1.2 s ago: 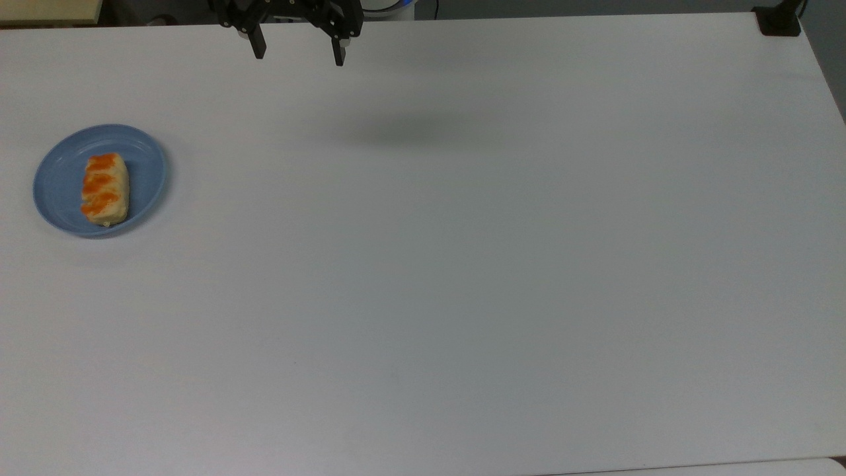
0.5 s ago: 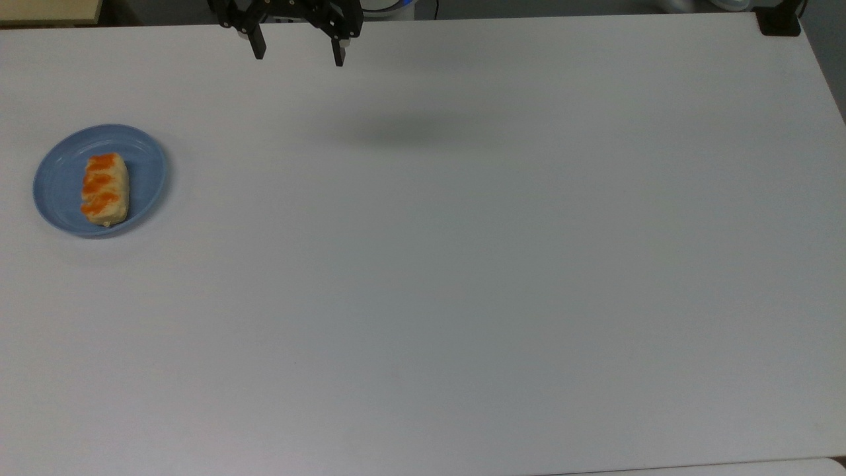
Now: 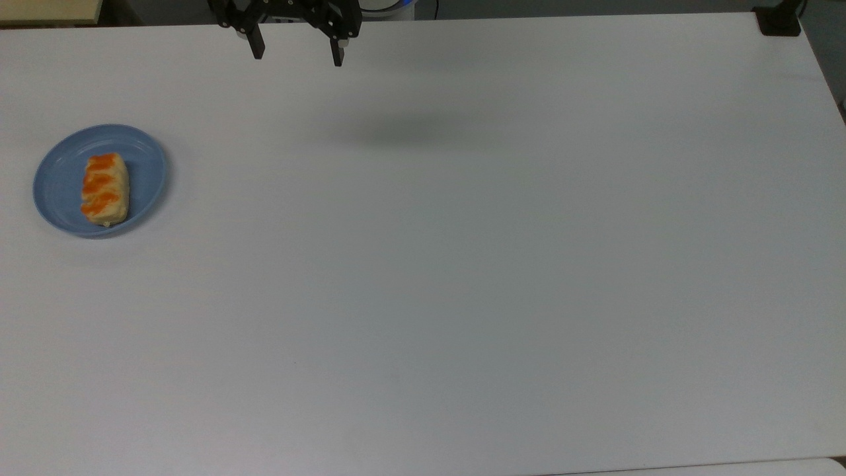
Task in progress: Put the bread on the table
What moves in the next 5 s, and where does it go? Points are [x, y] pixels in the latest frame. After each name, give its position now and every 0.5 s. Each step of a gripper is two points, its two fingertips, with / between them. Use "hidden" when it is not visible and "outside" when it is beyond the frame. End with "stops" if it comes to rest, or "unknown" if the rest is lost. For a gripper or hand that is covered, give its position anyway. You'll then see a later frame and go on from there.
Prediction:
black robot gripper: [259, 57]/[338, 65] [258, 57]/[337, 65] [258, 57]/[337, 65] [258, 57]/[337, 65] [257, 57]/[337, 65] [256, 58]/[336, 66] [255, 58]/[335, 66] [224, 55]/[305, 60] [149, 56]/[231, 56] [74, 89]/[150, 88] [61, 132]/[131, 134]

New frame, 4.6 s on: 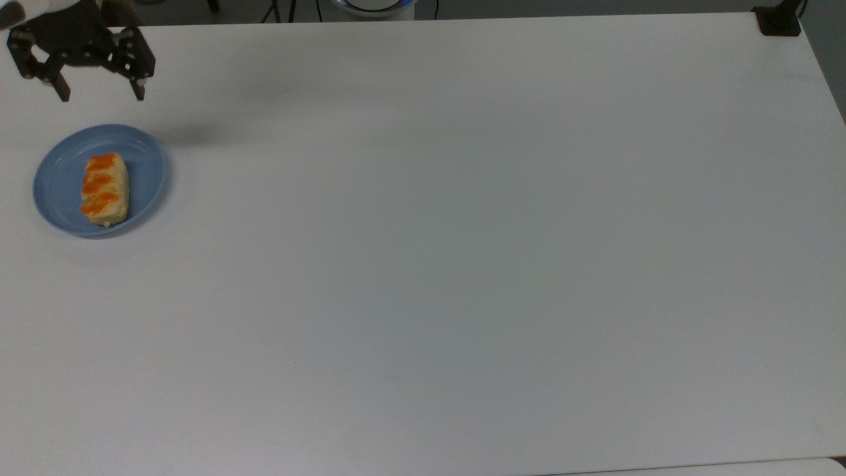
toasted bread roll: [106, 189] [106, 189] [104, 190] [95, 183] [54, 154] [8, 128] [1, 133] [4, 140] stops
black robot gripper: [66, 99]/[140, 99] [60, 140]/[129, 141] [73, 167]/[127, 170] [78, 165]/[121, 171] [40, 134]/[79, 142] [0, 108]/[28, 117] [0, 112]/[16, 120] [0, 122]/[21, 130] [0, 127]/[28, 133] [0, 94]/[31, 98] [0, 53]/[36, 56]

